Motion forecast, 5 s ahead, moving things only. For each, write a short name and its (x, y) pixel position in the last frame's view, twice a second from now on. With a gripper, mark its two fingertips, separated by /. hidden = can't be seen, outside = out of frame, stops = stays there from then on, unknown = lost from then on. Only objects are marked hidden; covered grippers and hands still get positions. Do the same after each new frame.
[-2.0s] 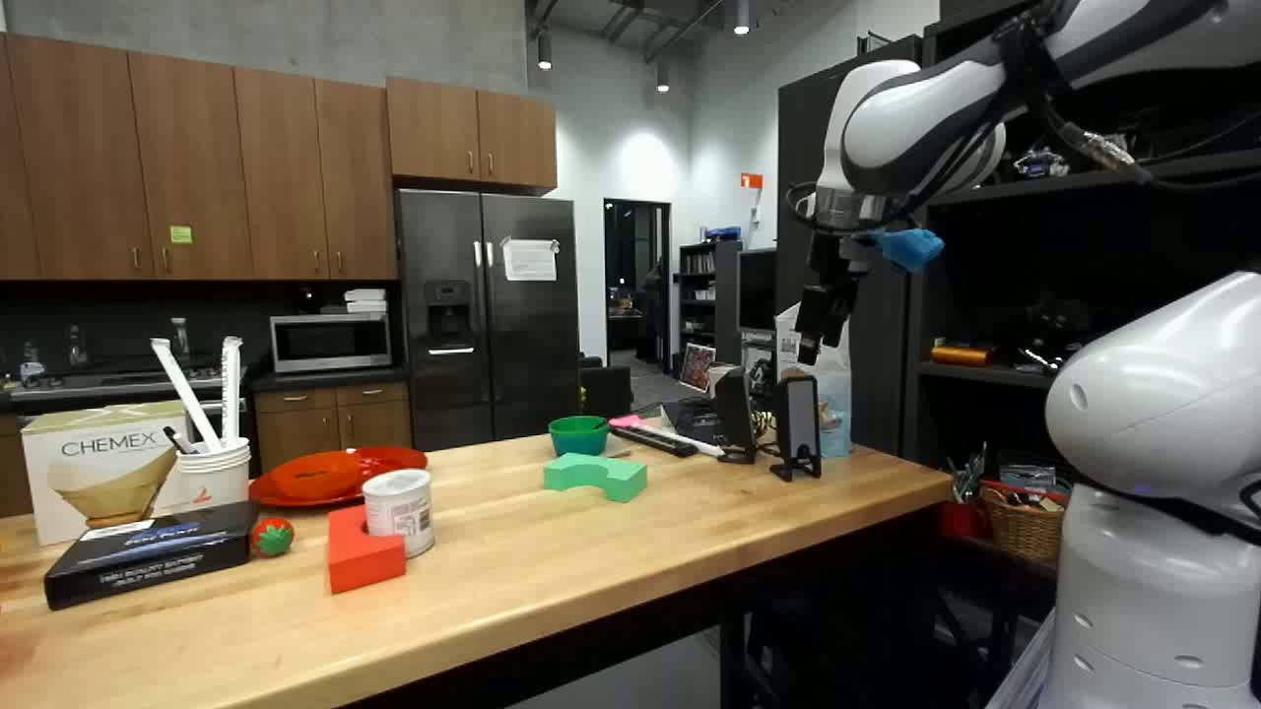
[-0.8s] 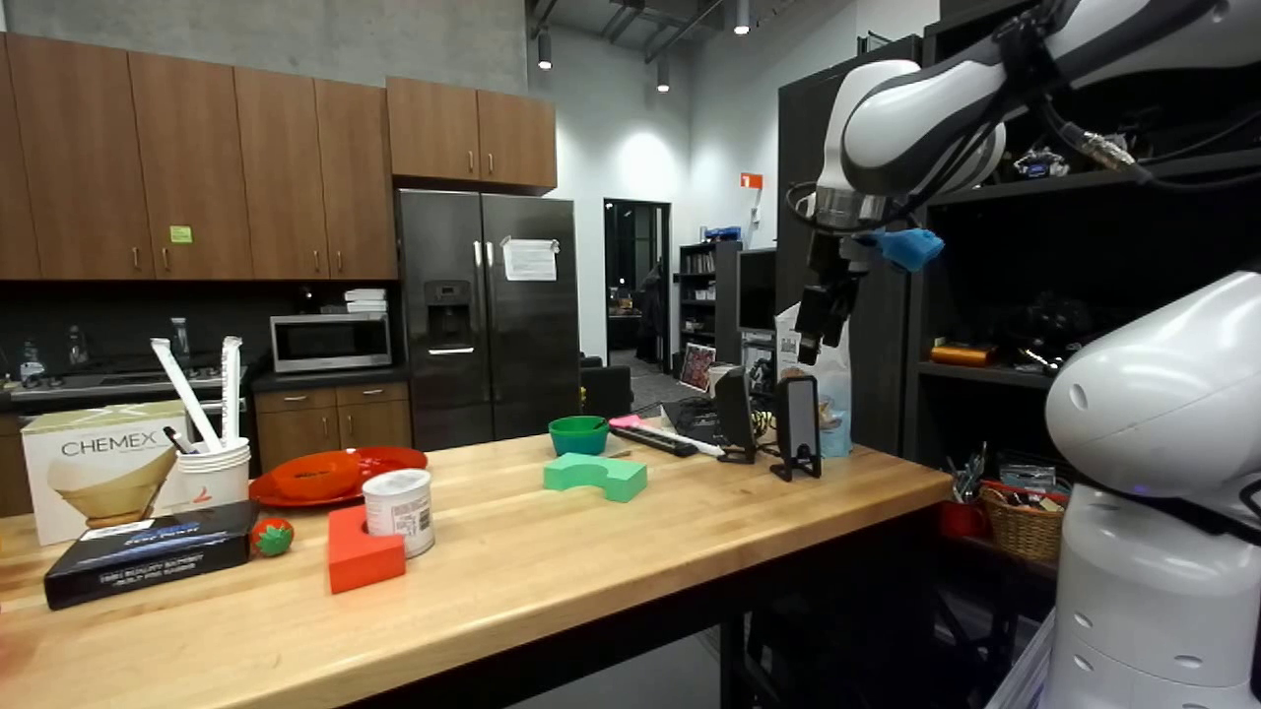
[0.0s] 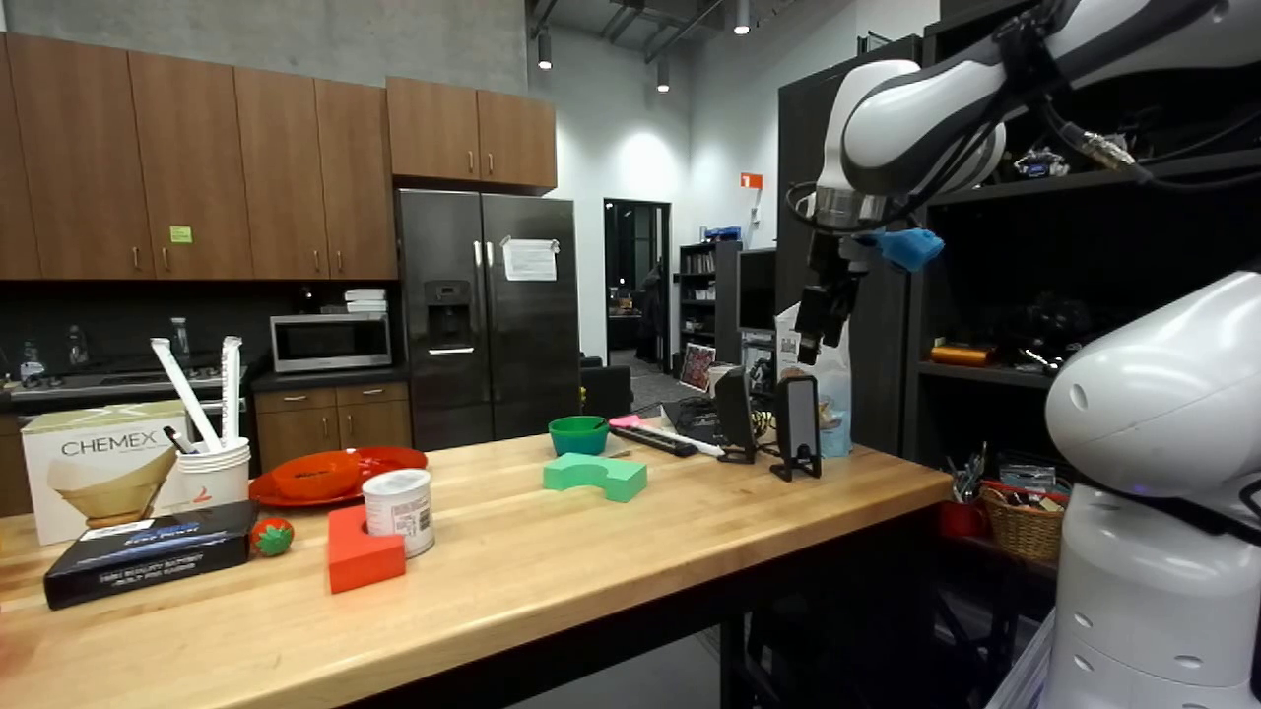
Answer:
gripper: (826, 350)/(804, 367) (815, 329)/(781, 345) (806, 315)/(766, 330) (812, 317)/(765, 331) (825, 325)/(768, 337) (830, 332)/(771, 342) (837, 332)/(776, 342) (850, 338)/(788, 349) (863, 352)/(798, 363) (844, 346)/(781, 357) (832, 340)/(781, 356)

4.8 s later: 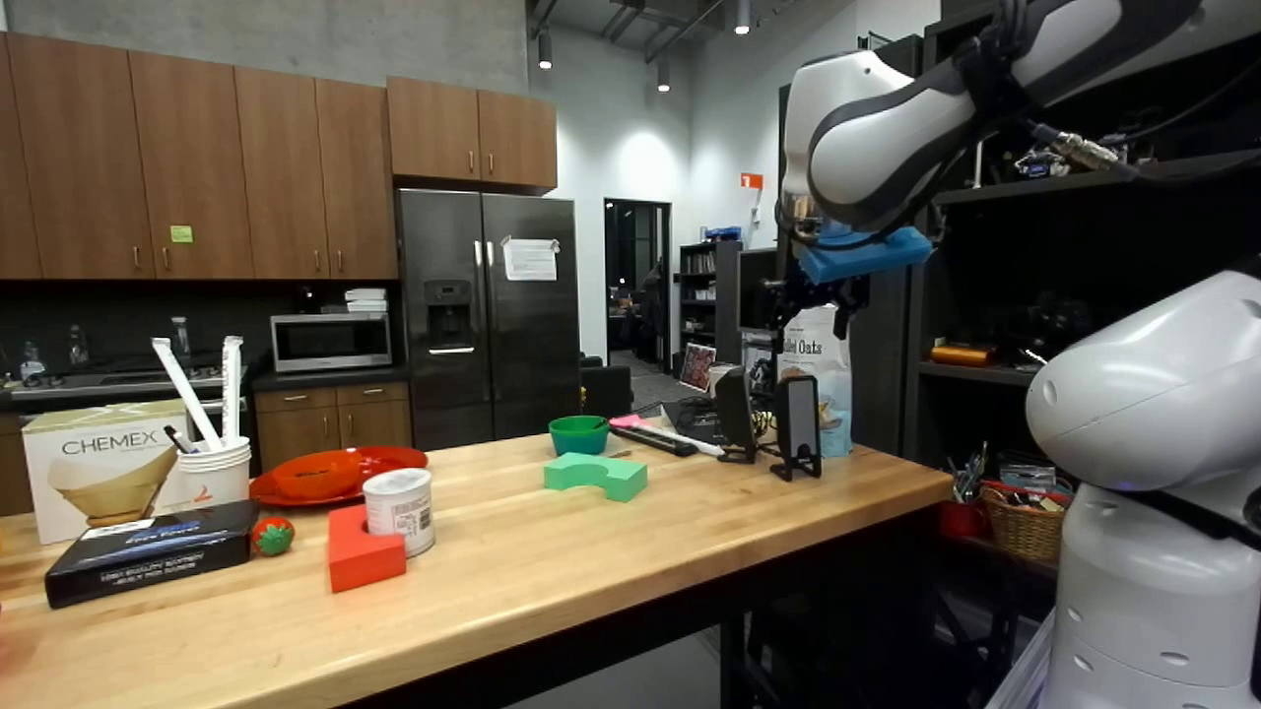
gripper: (834, 341)/(777, 354) (830, 347)/(787, 362) (792, 374)/(757, 392) (681, 385)/(649, 409) (659, 408)/(627, 432) (669, 424)/(636, 447) (662, 441)/(626, 459) (652, 451)/(617, 466) (650, 457)/(617, 472) (646, 468)/(612, 480) (633, 475)/(597, 484)

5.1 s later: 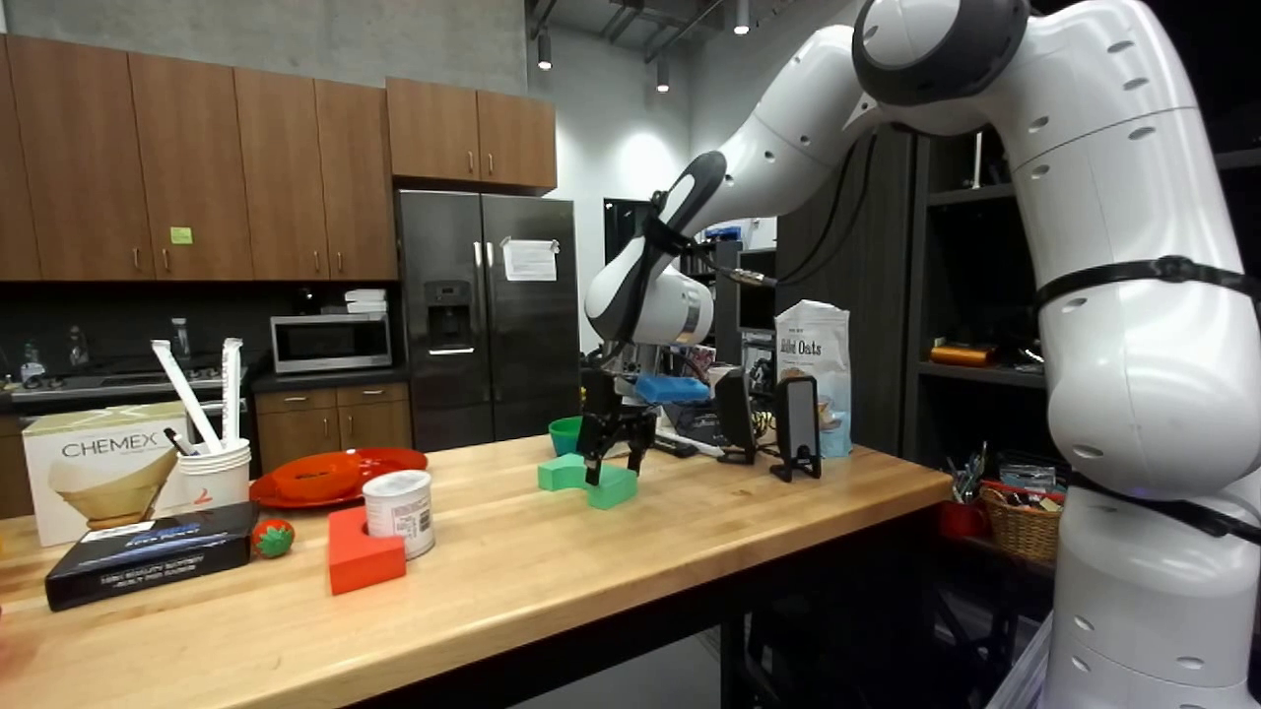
green foam arch block: (589, 479) (585, 481) (583, 481) (583, 481) (583, 481) (583, 481) (580, 483) (575, 485) (544, 499) (520, 509) (529, 505)
gripper: (631, 478)/(593, 486) (625, 482)/(587, 490) (622, 482)/(587, 492) (621, 470)/(589, 485) (614, 466)/(580, 480) (599, 462)/(563, 476) (596, 476)/(560, 492) (597, 484)/(561, 501) (570, 491)/(533, 510) (538, 501)/(499, 521) (526, 499)/(487, 521)

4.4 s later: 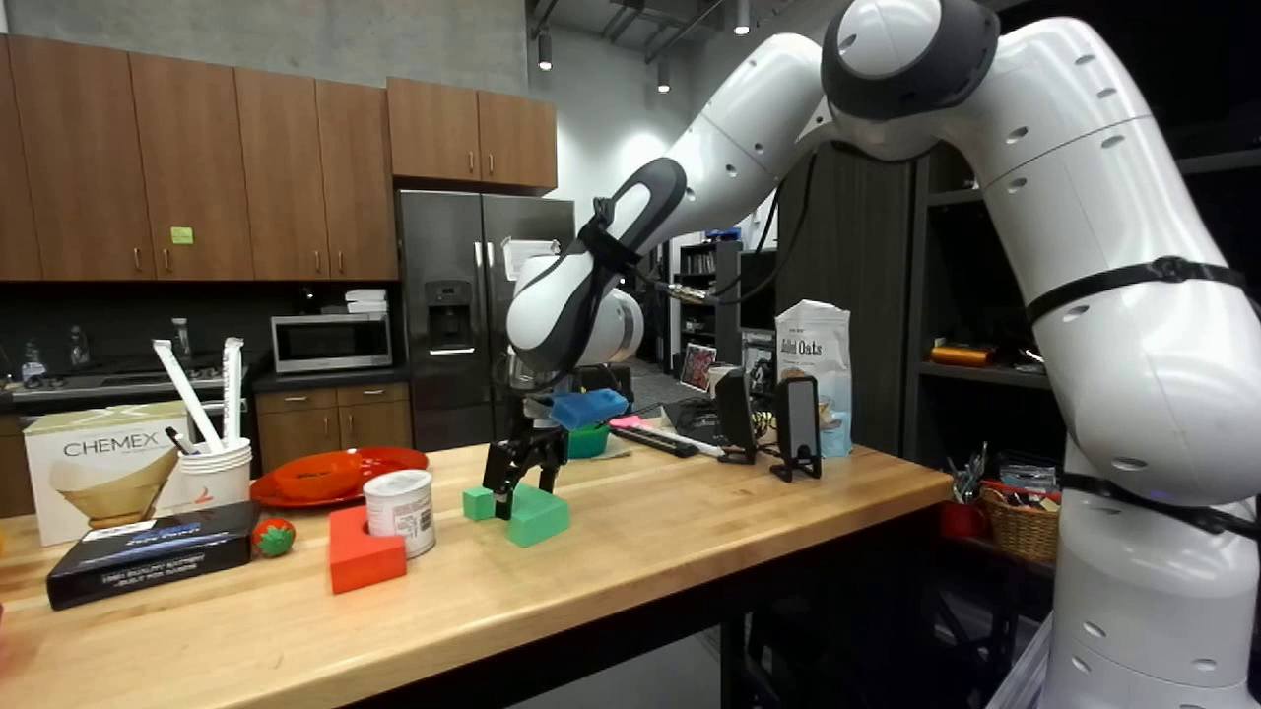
green foam arch block: (518, 510) (527, 506) (536, 501) (545, 498) stops
gripper: (543, 499)/(504, 519) (526, 503)/(486, 524) (560, 475)/(524, 502) (617, 474)/(580, 502) (619, 486)/(573, 509) (600, 489)/(555, 512) (605, 475)/(565, 500) (618, 455)/(580, 477) (623, 462)/(585, 484) (628, 468)/(586, 487) (615, 465)/(572, 483)

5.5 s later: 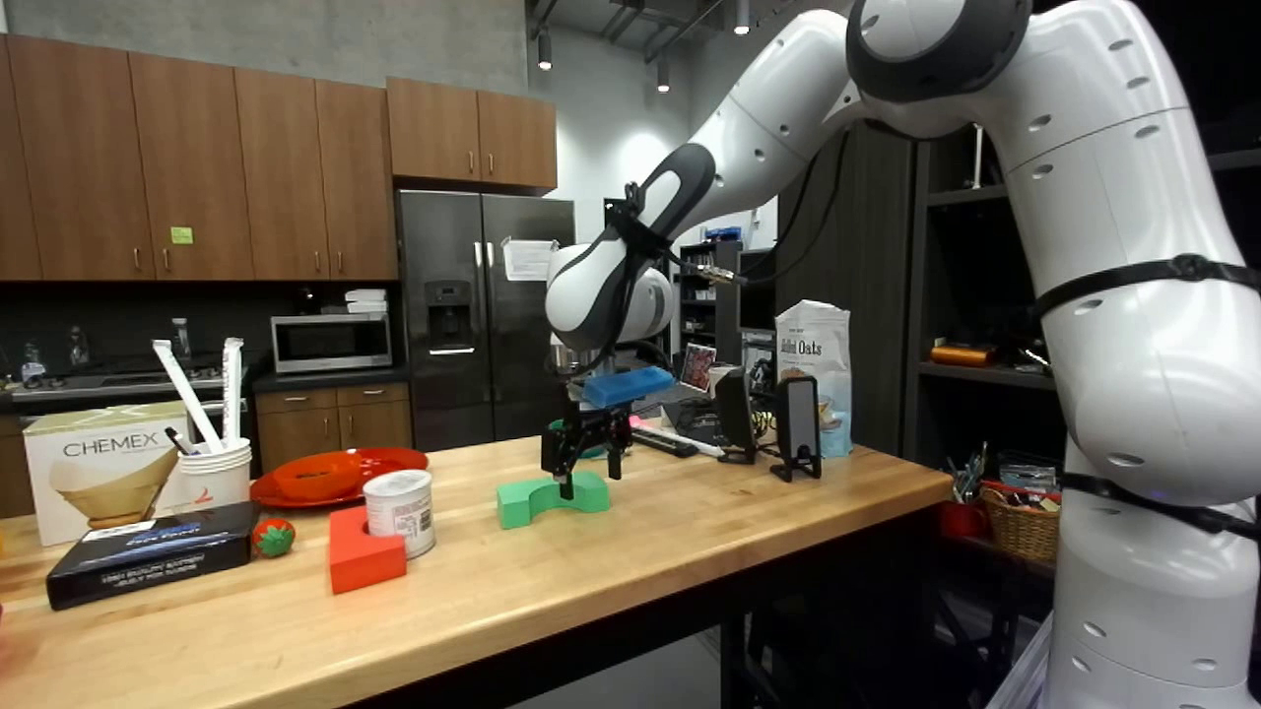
green foam arch block: (552, 496) (549, 497) (502, 500) (497, 501) stops
gripper: (613, 481)/(569, 499) (608, 496)/(563, 514) (562, 503)/(513, 513) (540, 511)/(491, 517) (531, 502)/(487, 510) (547, 446)/(511, 459) (543, 447)/(509, 462) (545, 468)/(515, 482) (547, 485)/(517, 499) (538, 476)/(503, 487) (545, 497)/(508, 512)

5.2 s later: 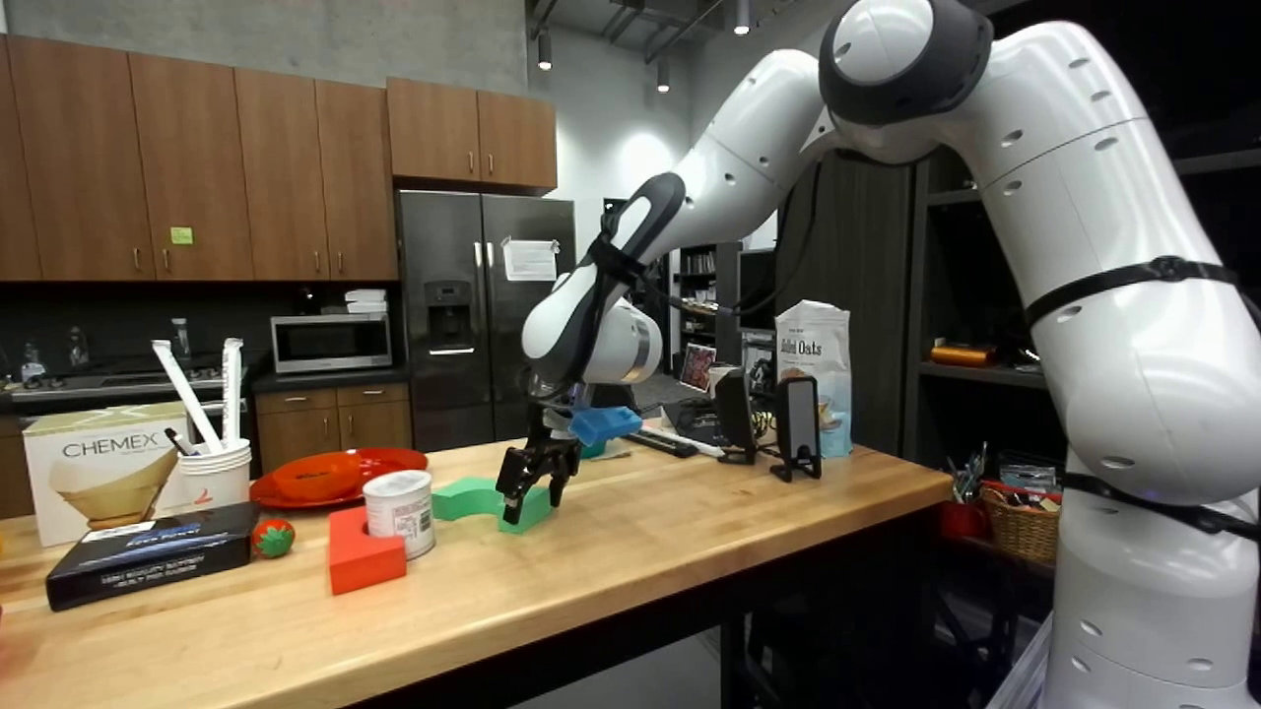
green foam arch block: (491, 502) (486, 505) (471, 510) (458, 515) stops
gripper: (549, 506)/(511, 522) (534, 510)/(493, 525) (517, 517)/(475, 534) (499, 520)/(457, 541) (500, 518)/(459, 540) (516, 476)/(481, 499) (524, 469)/(490, 492) (516, 479)/(478, 500) (507, 492)/(465, 509) (516, 502)/(474, 519) (506, 512)/(460, 525)

